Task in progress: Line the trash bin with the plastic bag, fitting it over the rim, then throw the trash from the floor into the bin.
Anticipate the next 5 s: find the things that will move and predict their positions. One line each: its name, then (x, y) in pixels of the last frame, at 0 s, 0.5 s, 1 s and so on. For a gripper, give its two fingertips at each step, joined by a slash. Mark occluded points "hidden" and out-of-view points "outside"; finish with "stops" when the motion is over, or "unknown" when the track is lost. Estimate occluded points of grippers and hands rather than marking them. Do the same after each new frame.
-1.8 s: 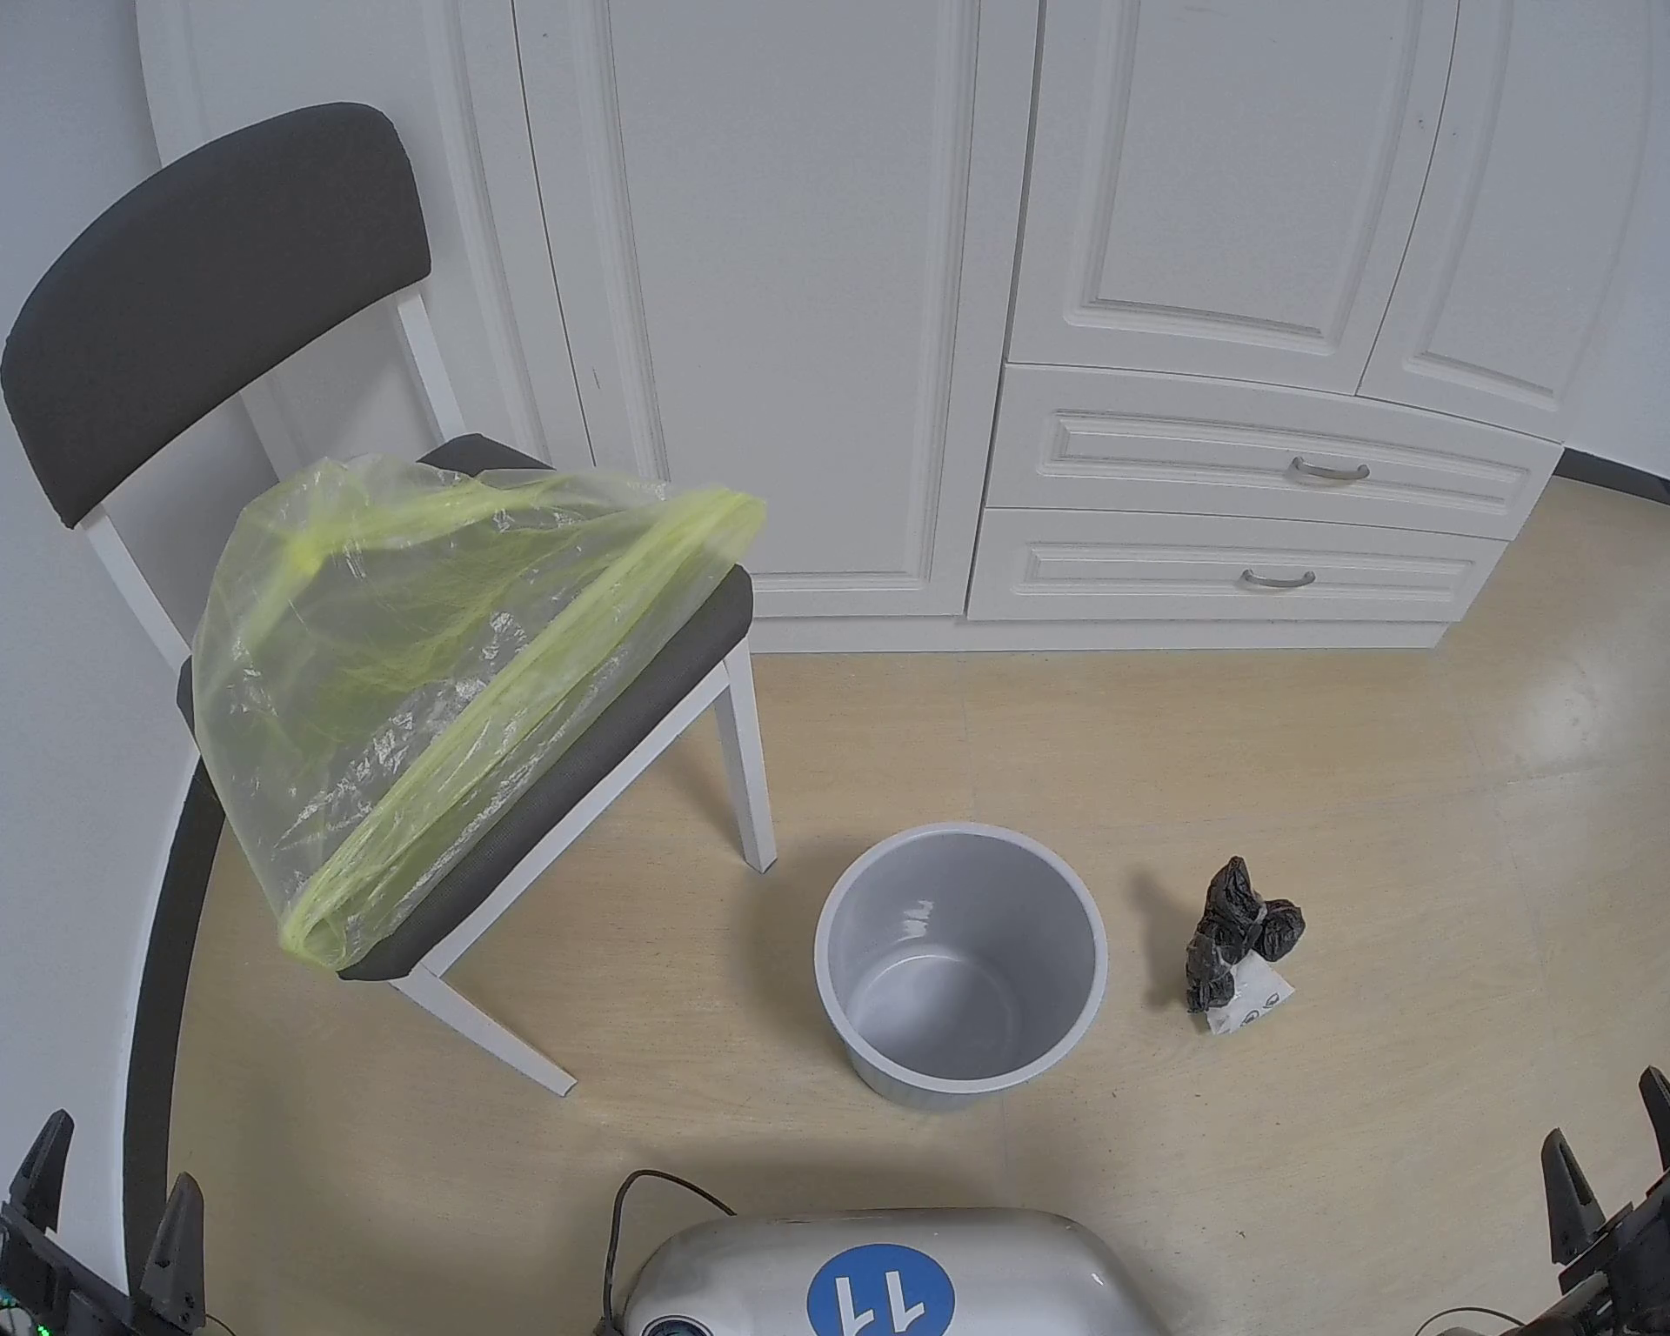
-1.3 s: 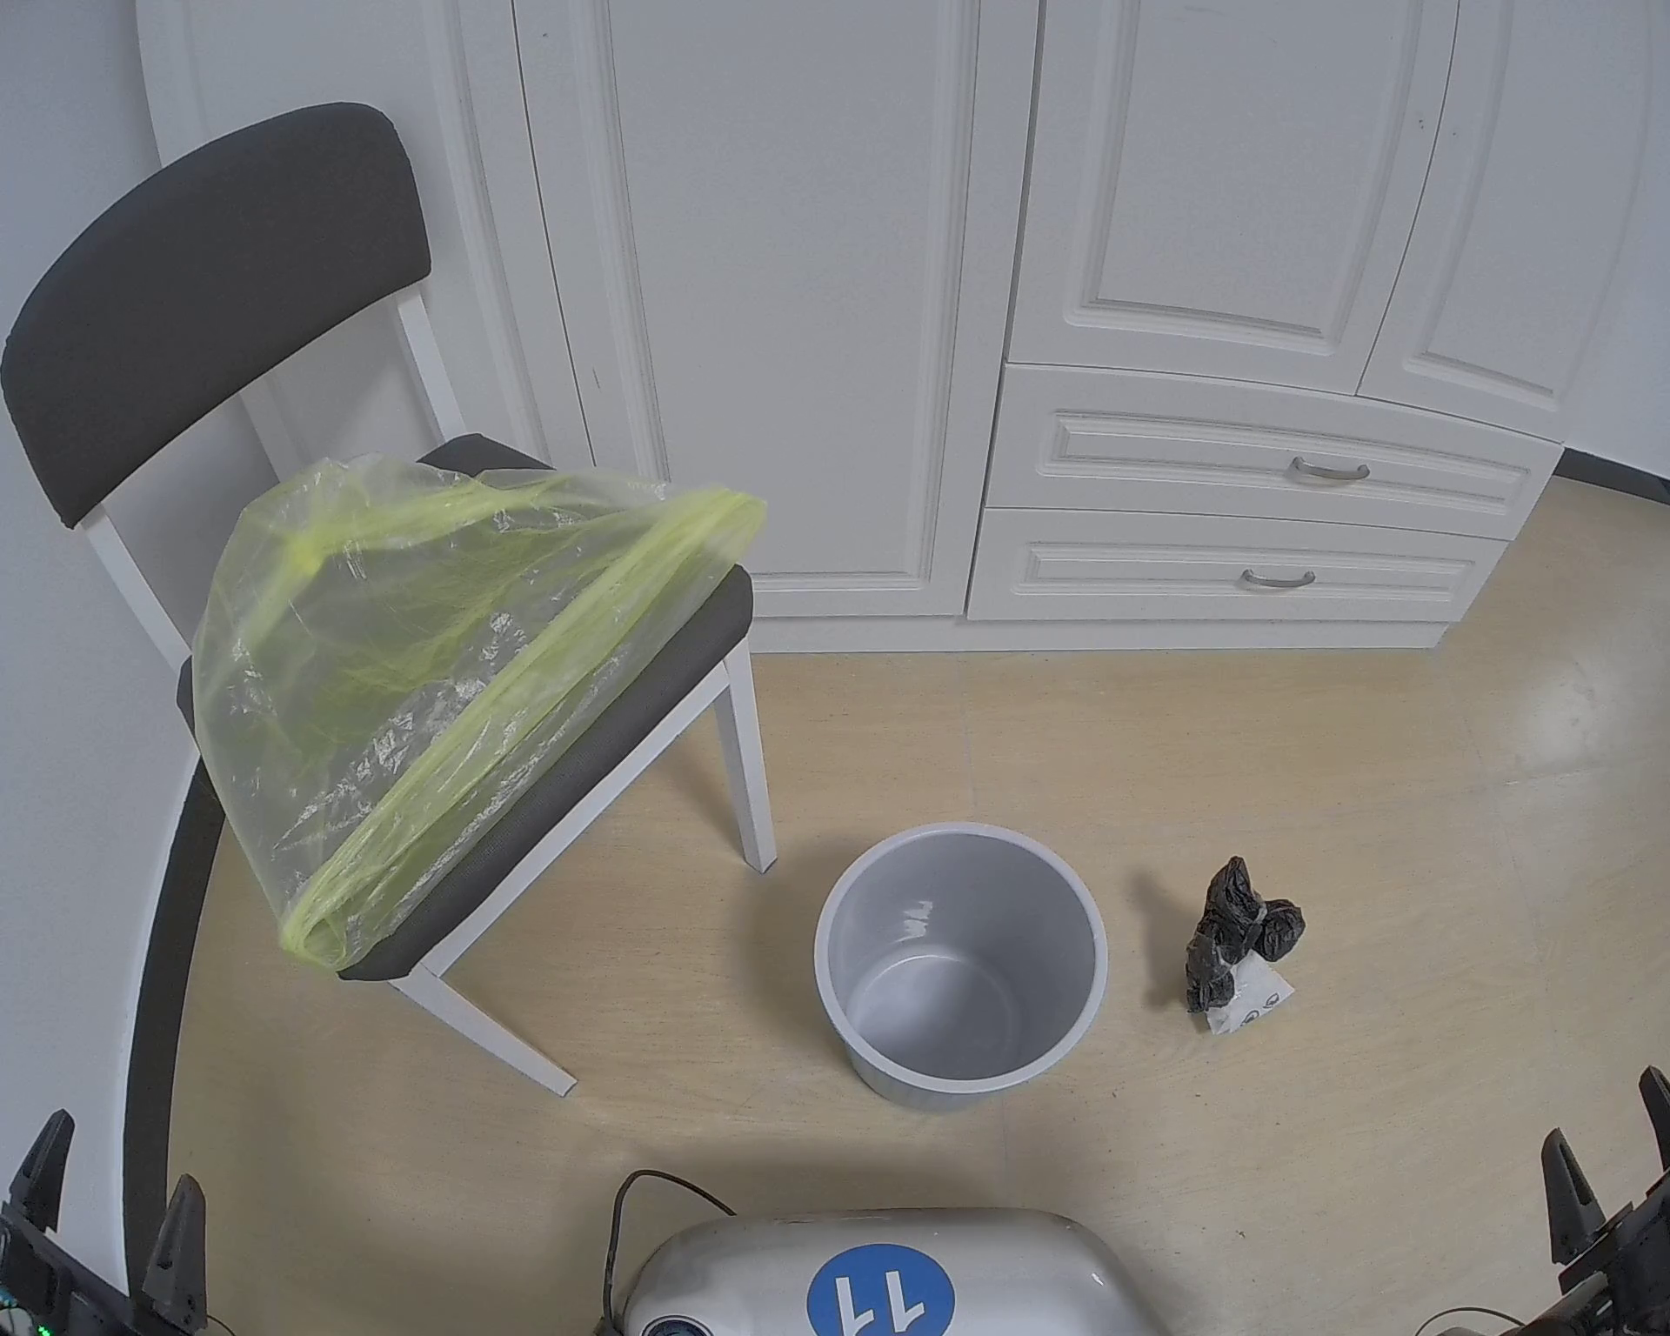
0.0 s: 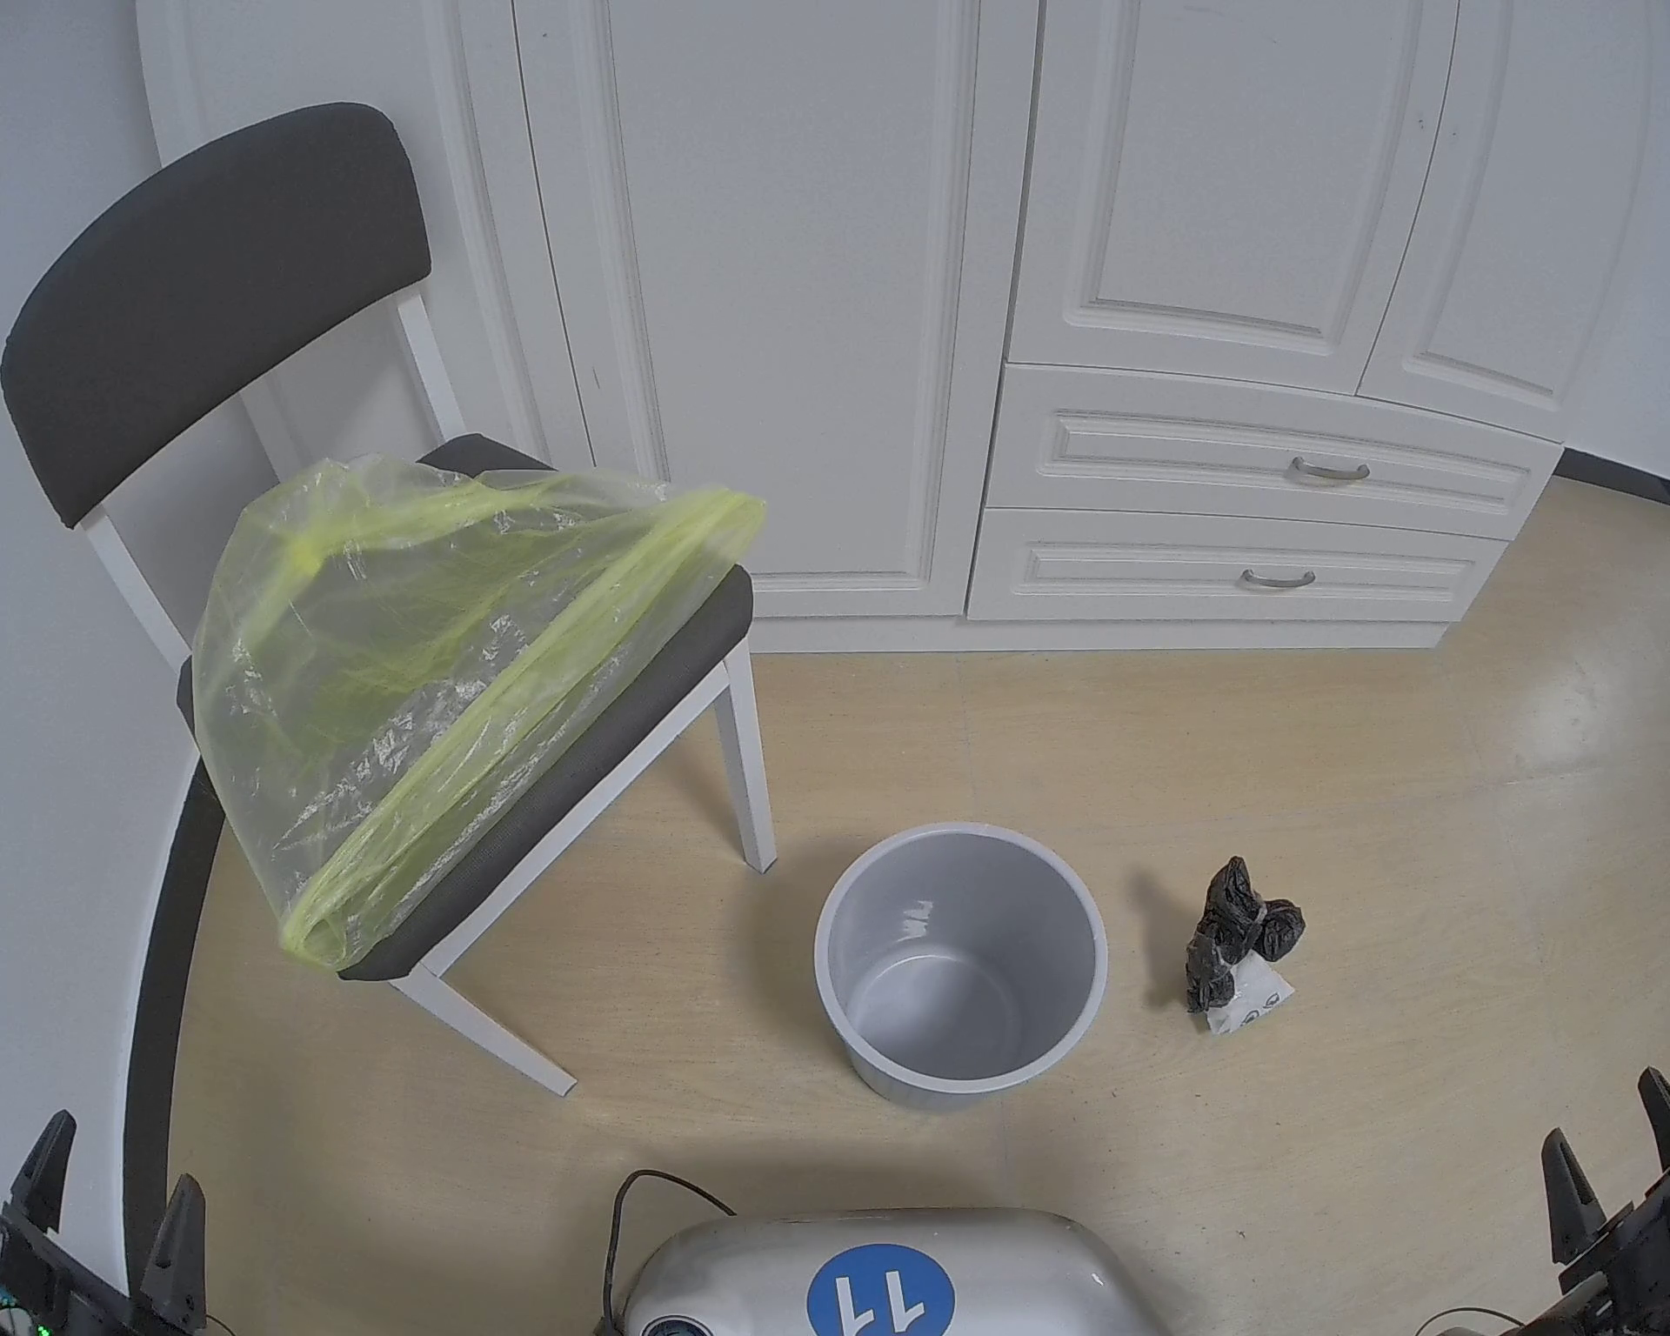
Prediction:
robot's left gripper: (75, 1124)/(194, 1184) (73, 1124)/(193, 1184) (77, 1122)/(202, 1191) outside/(79, 1115) outside/(95, 1027) (24, 775)/(138, 803) (87, 686)/(213, 682) (192, 763)/(337, 800) (221, 795)/(376, 861) (257, 824)/(412, 910) (269, 823)/(420, 908)
robot's right gripper: (1554, 1137)/(1644, 1078) (1554, 1137)/(1644, 1078) (1551, 1139)/(1644, 1077) (1583, 1110)/(1668, 1048) (1647, 957)/outside (1599, 759)/outside (1516, 641)/(1605, 666) (1446, 653)/(1546, 672) (1437, 650)/(1537, 664) stops

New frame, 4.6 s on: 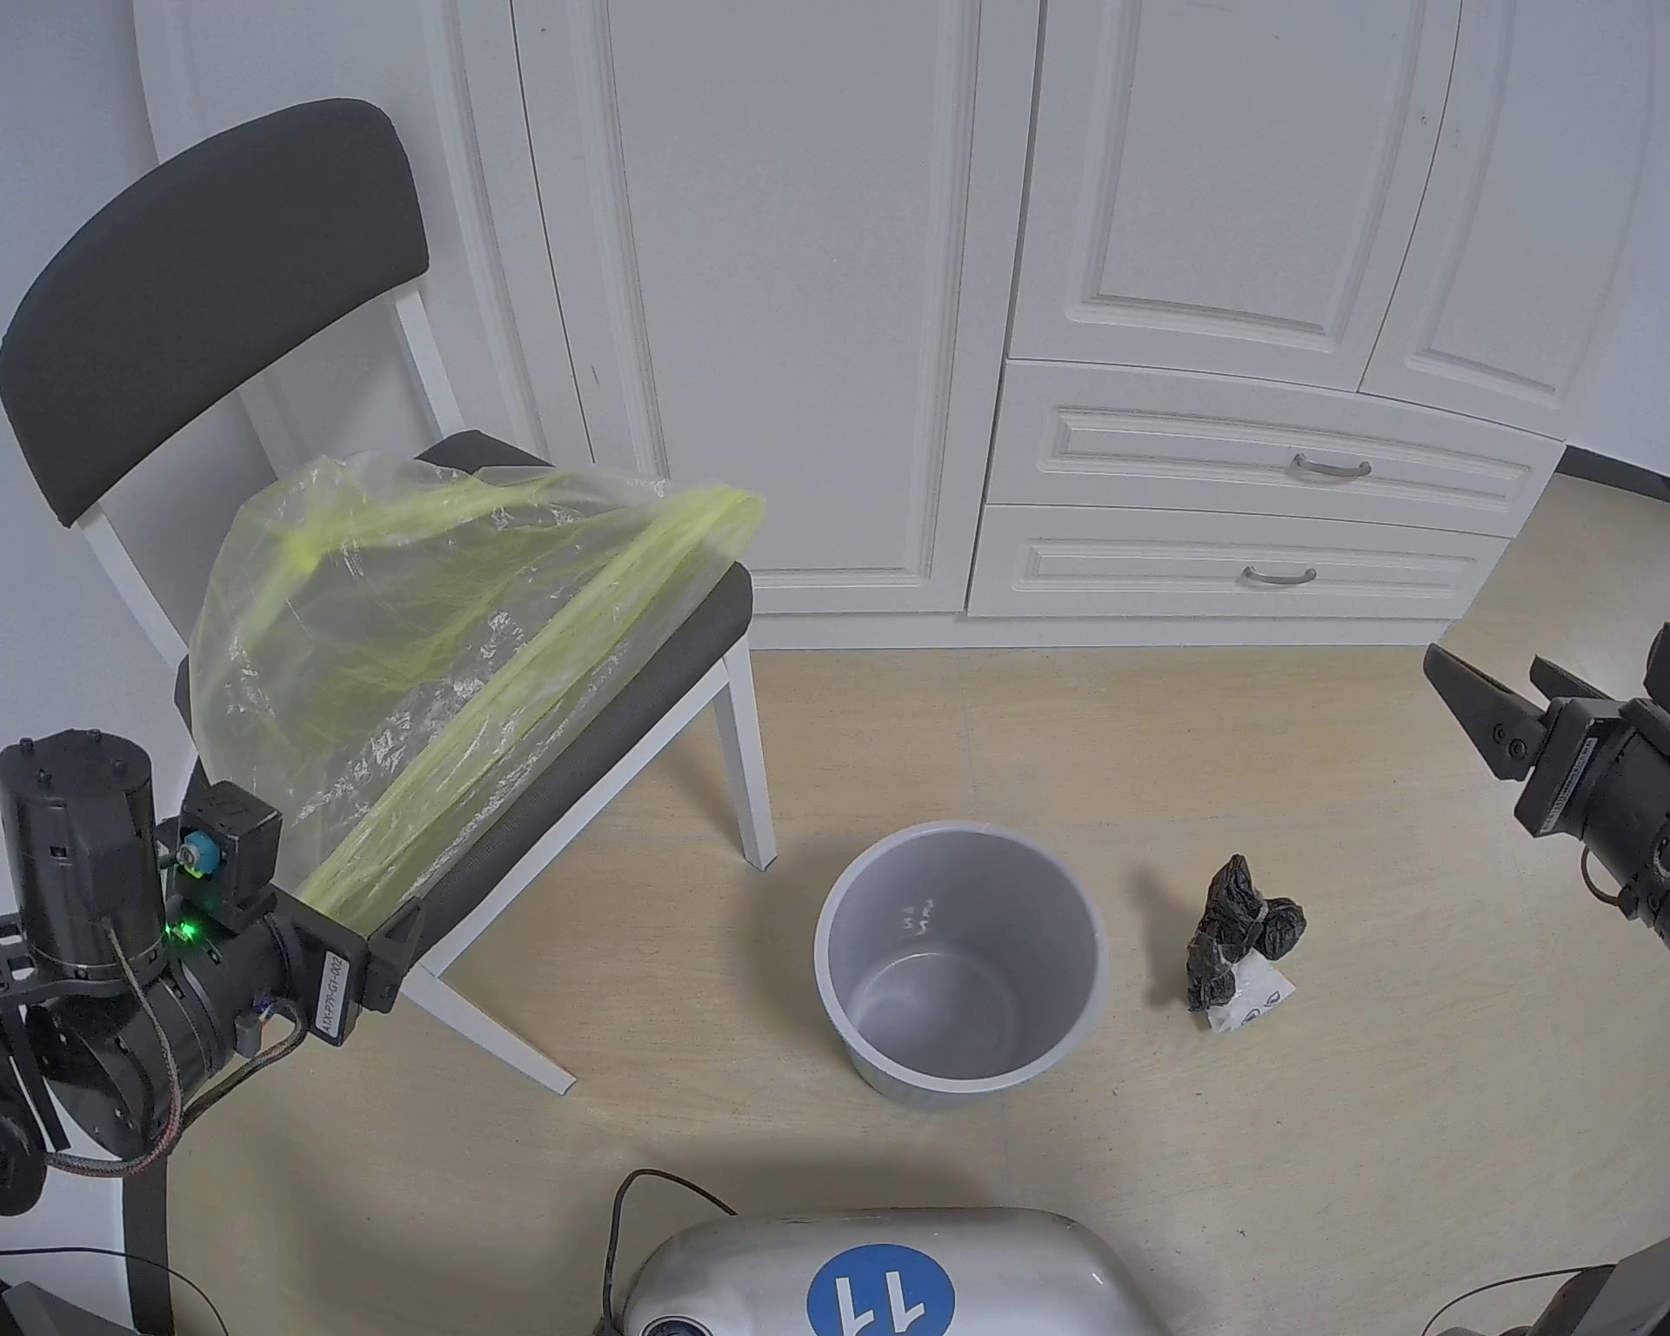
yellow plastic bag: (433, 658) (433, 658) (433, 658) (427, 655) (423, 647) (425, 644) (423, 640) (420, 640) (414, 641) (424, 631) (459, 624)
robot's left gripper: (262, 824)/(416, 913) (259, 820)/(408, 903) (227, 832)/(363, 918) (196, 848)/(326, 926) (162, 822)/(294, 886) (186, 841)/(315, 902) (169, 828)/(297, 887) (177, 831)/(282, 879) (222, 848)/(229, 850) (240, 800)/(248, 803) (276, 770)/(284, 773)
robot's right gripper: (1435, 655)/(1535, 667) (1431, 670)/(1533, 678) (1427, 685)/(1530, 687) (1429, 683)/(1531, 686) (1432, 679)/(1533, 682) (1432, 676)/(1533, 679) (1434, 673)/(1534, 677) (1434, 672)/(1535, 676) (1434, 674)/(1534, 678) (1421, 695)/(1523, 695) (1407, 717)/(1512, 712)

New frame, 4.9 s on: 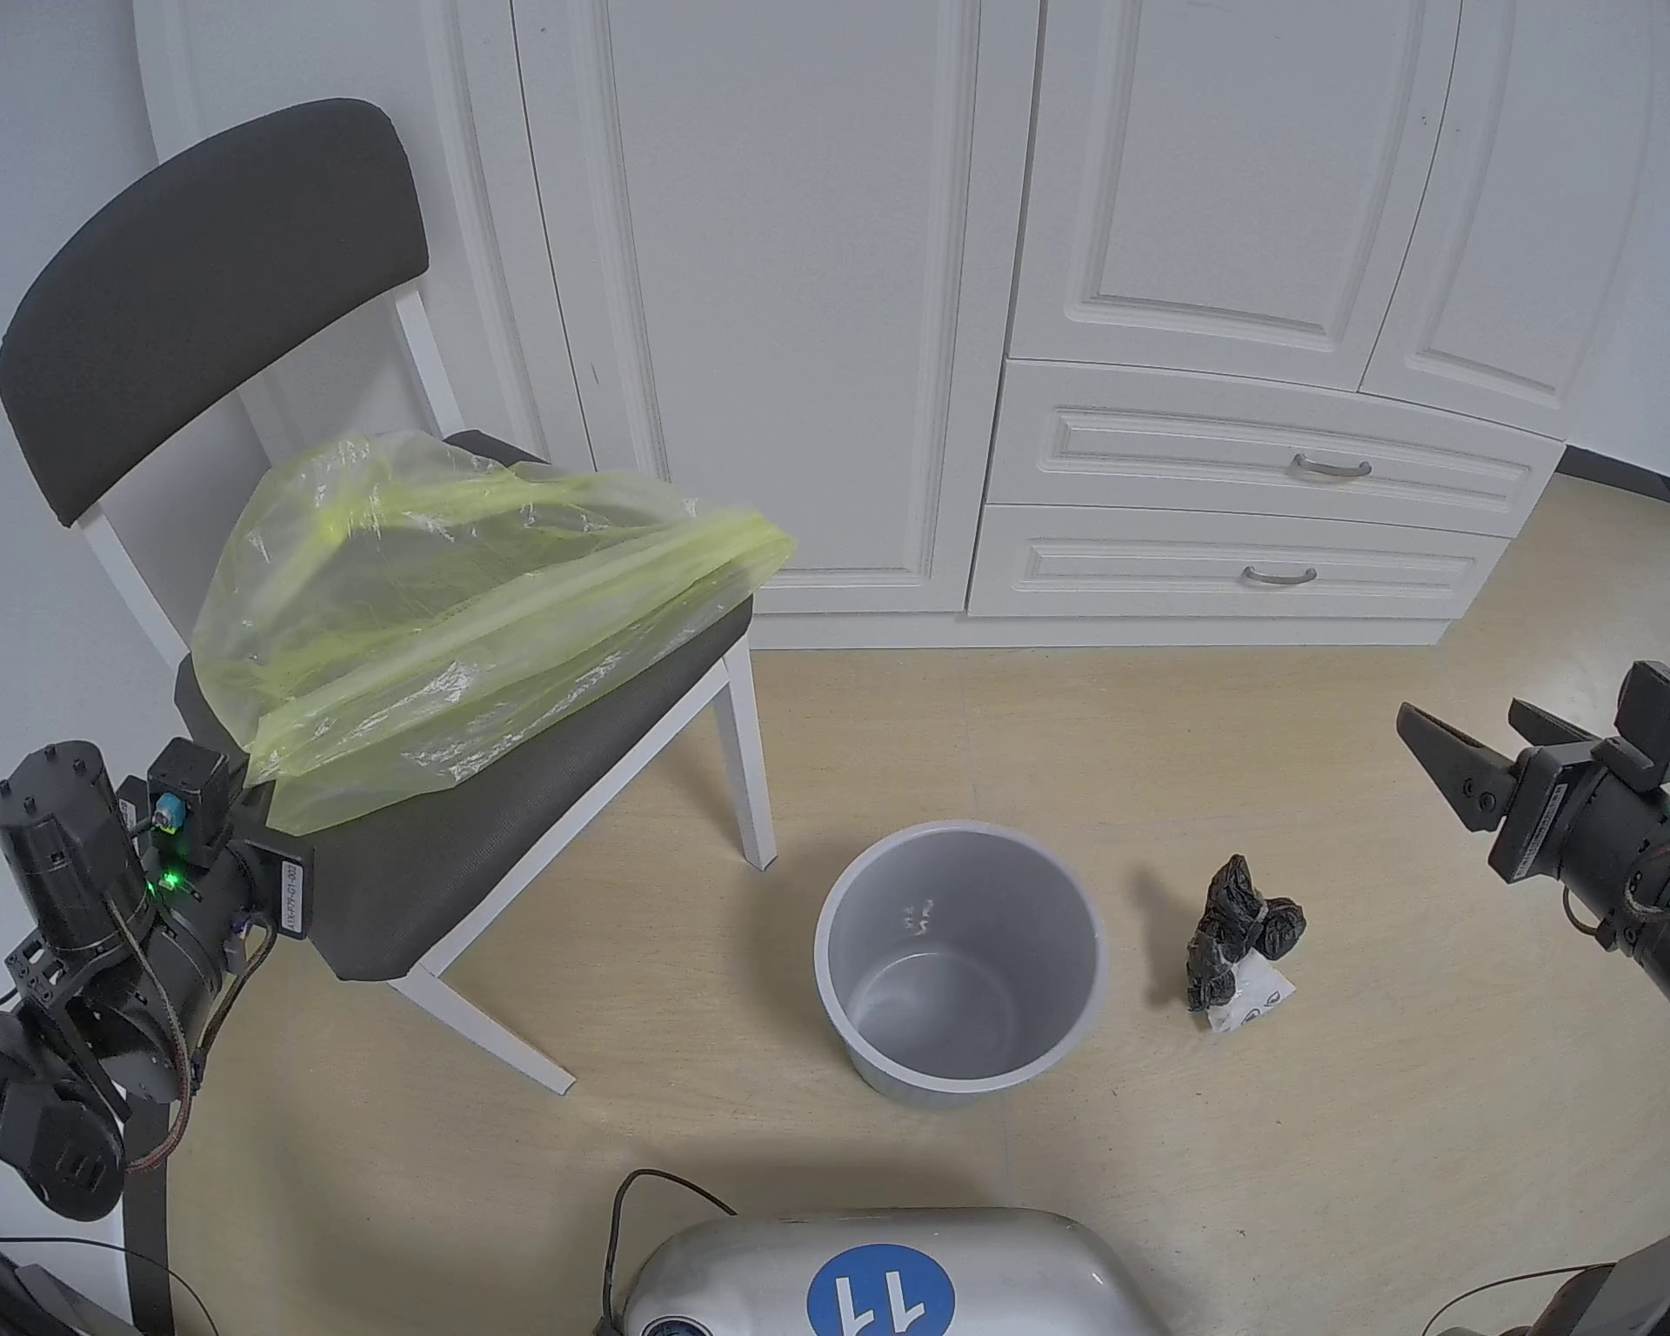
yellow plastic bag: (449, 624) (501, 627) (555, 649) (595, 680) (634, 710) (657, 724) (680, 757) (702, 815) (725, 873) (738, 920) (738, 951)
robot's left gripper: (264, 774)/(272, 777) (367, 735)/(376, 738) (435, 699)/(444, 702) (457, 701)/(468, 704) (467, 696)/(478, 700) (478, 696)/(488, 701) (502, 707)/(513, 712) (532, 735)/(544, 741) (572, 836)/(583, 847) (550, 884)/(560, 898) (541, 889)/(551, 903)
robot's right gripper: (1408, 714)/(1513, 710) (1404, 723)/(1511, 716) (1383, 751)/(1493, 733) (1371, 773)/(1481, 749) (1356, 797)/(1469, 764) (1334, 813)/(1449, 772) (1273, 809)/(1396, 769) (1227, 860)/(1355, 803) (1236, 830)/(1362, 788) (1191, 876)/(1320, 834) (1154, 921)/(1286, 870)

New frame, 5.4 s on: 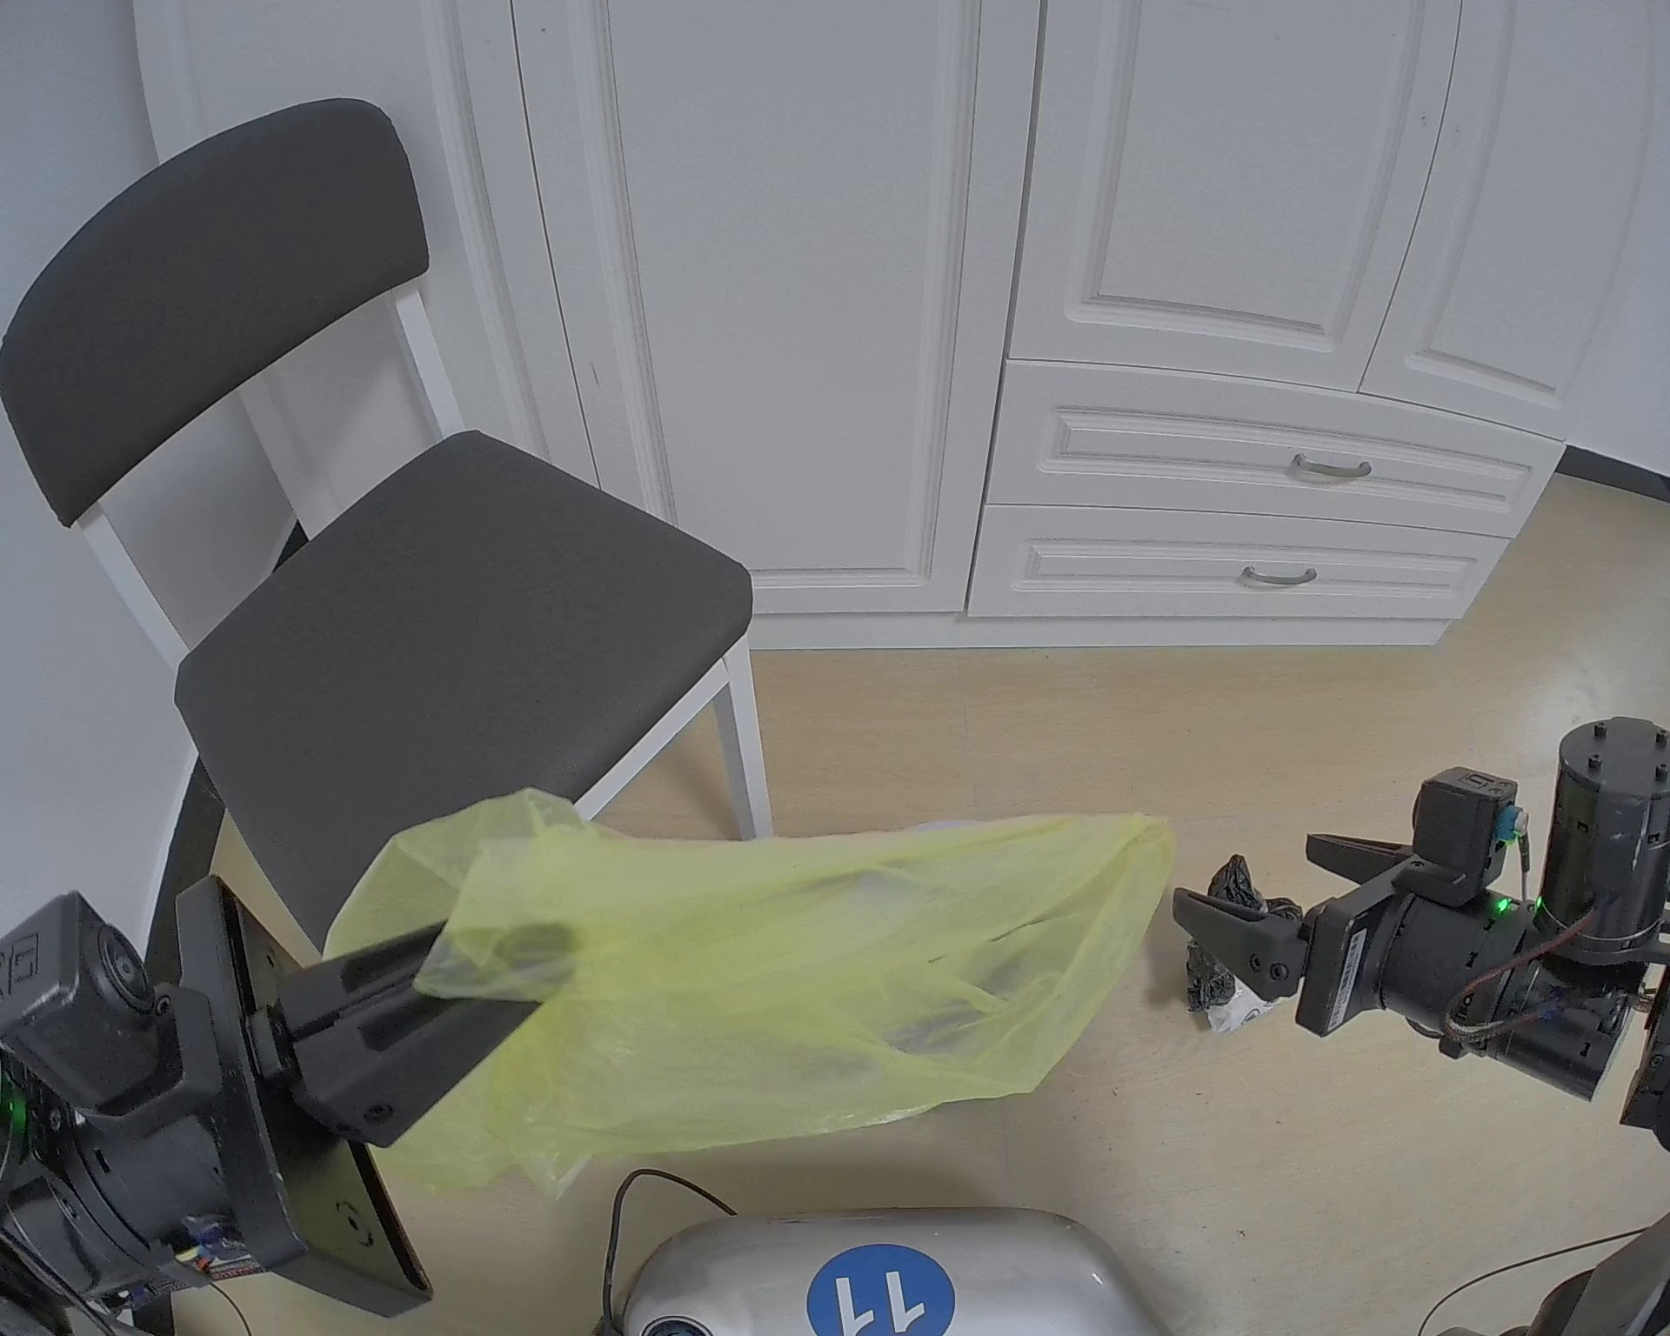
yellow plastic bag: (738, 976) (758, 1005) (772, 1059) (751, 1117) (728, 1151) (731, 1156) (758, 1146) (860, 1085) (930, 997) (970, 940) (992, 898)
robot's left gripper: (560, 932)/(569, 947) (577, 1016)/(585, 1033) (550, 1102)/(557, 1122) (488, 1135)/(492, 1160) (469, 1122)/(472, 1147) (411, 1113)/(414, 1140) (440, 1134)/(442, 1160) (584, 1079)/(588, 1098) (671, 948)/(678, 960) (702, 881)/(711, 888) (695, 818)/(706, 822)
robot's right gripper: (1184, 899)/(1310, 847) (1229, 916)/(1338, 863) (1211, 924)/(1322, 872) (1170, 958)/(1287, 905) (1109, 1072)/(1203, 1007) (1104, 1089)/(1199, 1023) (1148, 1052)/(1156, 1046) (1194, 957)/(1199, 954) (1238, 885)/(1243, 883) (1264, 845)/(1269, 844) (1290, 821)/(1296, 818)

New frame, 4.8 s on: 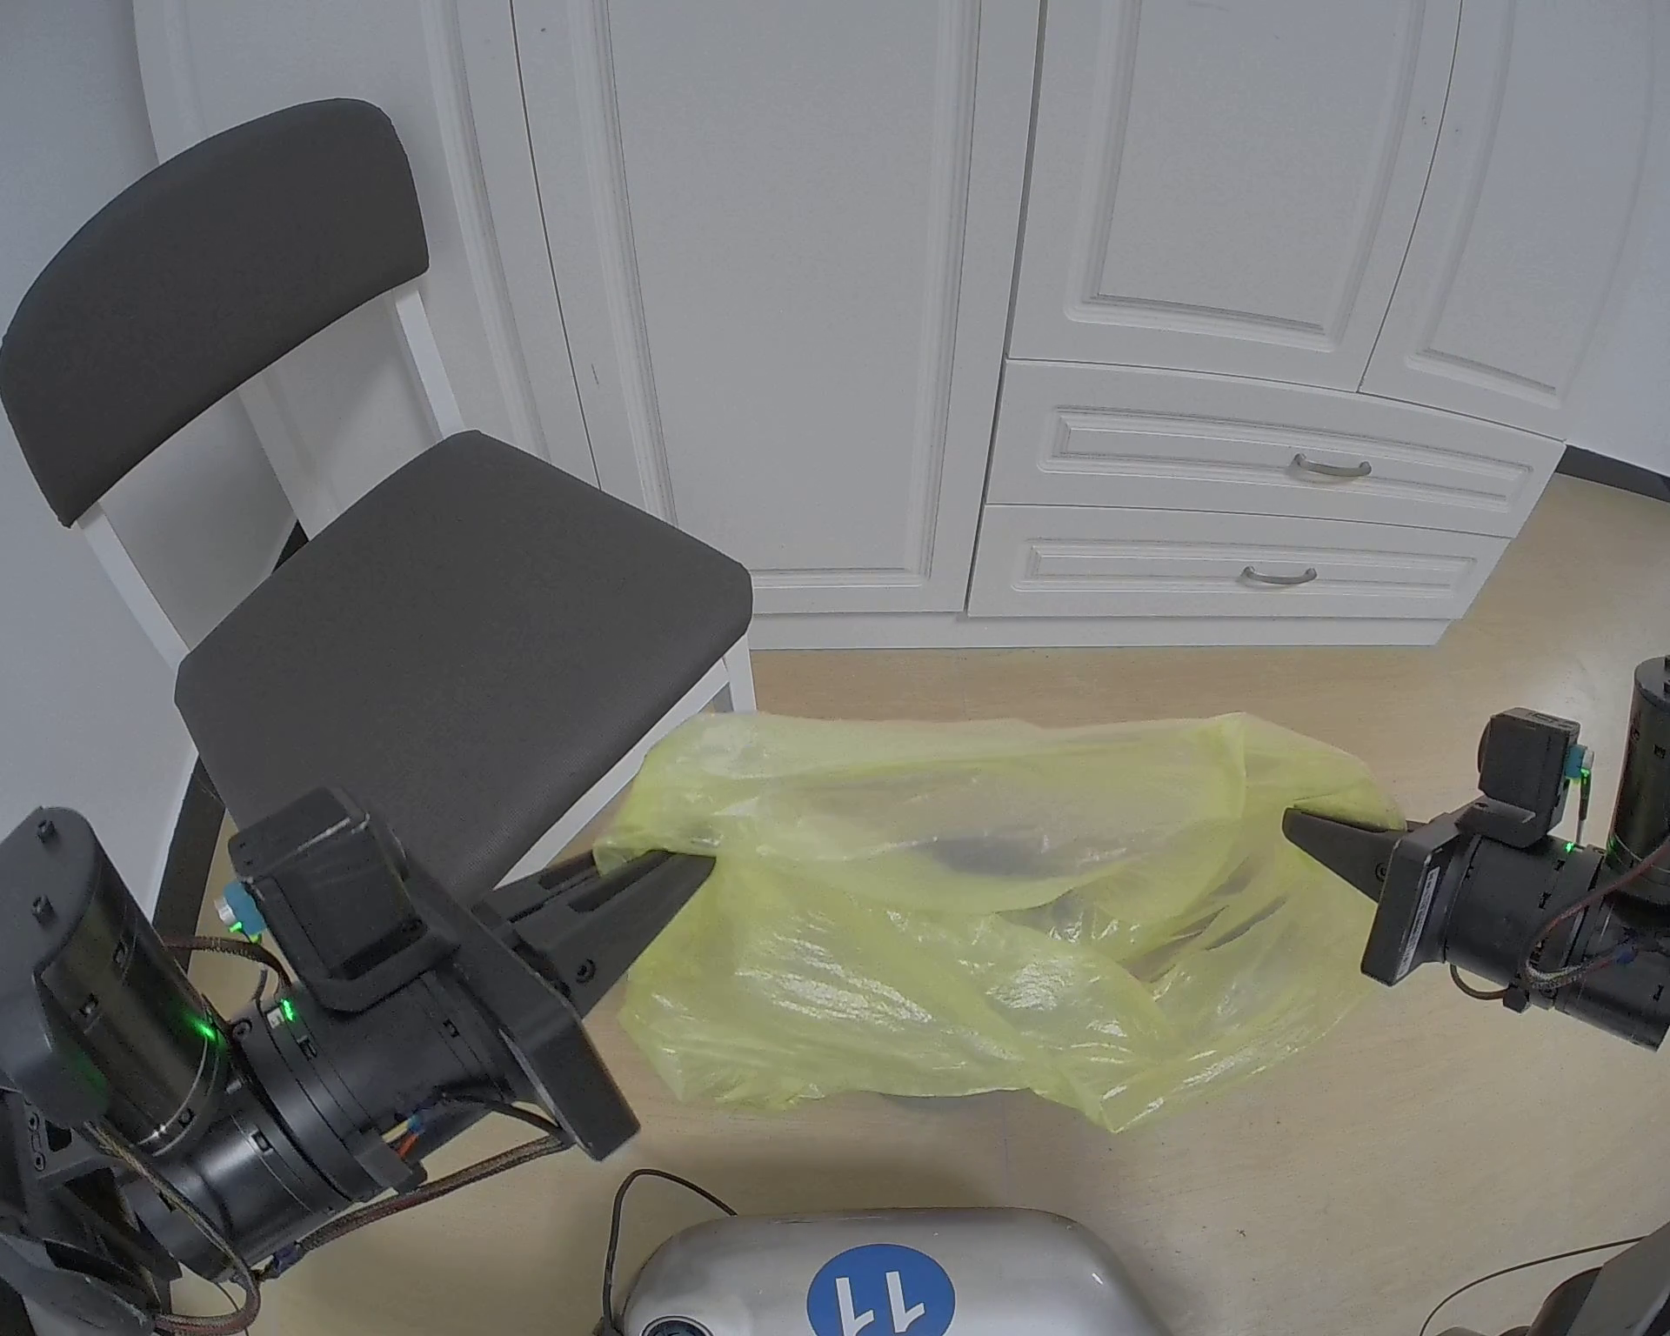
yellow plastic bag: (992, 908) (994, 882) (1005, 896) (1018, 921) (1018, 978) (1018, 1034) (1024, 1033) (1028, 1013) (1028, 1018) (1031, 973) (1021, 960)
robot's left gripper: (701, 845)/(712, 850) (693, 815)/(704, 818) (671, 813)/(683, 816) (676, 870)/(688, 875) (718, 979)/(728, 986) (721, 995)/(731, 1002) (764, 946)/(775, 952) (818, 943)/(829, 950) (863, 943)/(874, 949) (981, 834)/(991, 839) (1003, 816)/(1013, 819)
robot's right gripper: (1290, 823)/(1296, 821) (1302, 814)/(1309, 812) (1325, 818)/(1332, 815) (1334, 868)/(1341, 863) (1337, 922)/(1343, 916) (1302, 961)/(1308, 954) (1276, 967)/(1282, 961) (1232, 949)/(1239, 944) (1208, 960)/(1214, 955) (1161, 952)/(1167, 946) (1121, 878)/(1127, 875)

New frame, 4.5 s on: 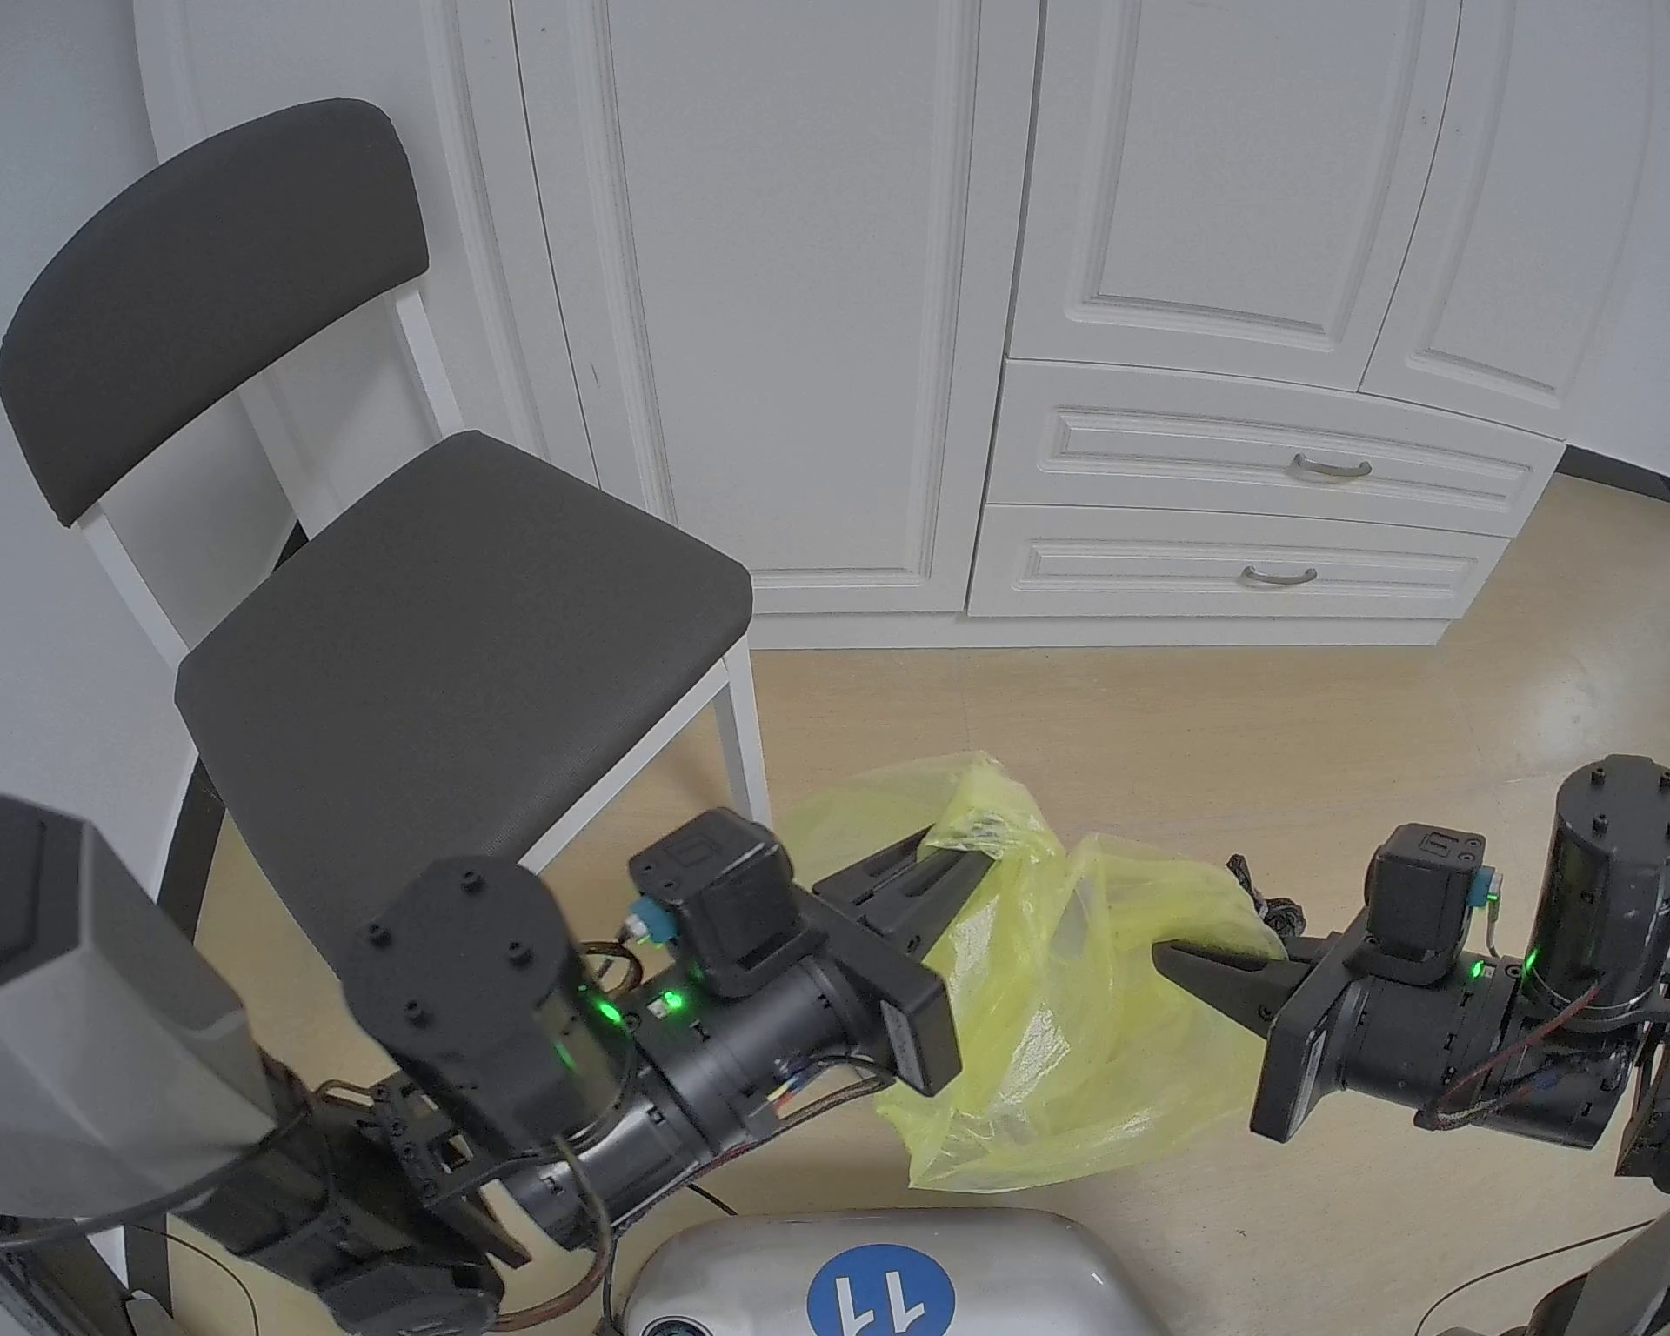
yellow plastic bag: (1031, 973) (1021, 960) (1011, 947) (990, 952) (971, 951) (963, 950) (954, 955) stops
robot's left gripper: (981, 834)/(991, 839) (1003, 816)/(1013, 819) (990, 836)/(999, 838) (985, 867)/(993, 868) (970, 860)/(977, 860) (943, 832)/(950, 831) (890, 826)/(896, 825) (893, 840)/(899, 839) (894, 858)/(900, 858) stops
robot's right gripper: (1161, 952)/(1167, 946) (1121, 878)/(1127, 875) (1090, 873)/(1097, 871) (1044, 919)/(1050, 918) (1038, 918)/(1044, 917) (1028, 899)/(1033, 900) (975, 922)/(980, 924) (993, 928)/(997, 929) stops

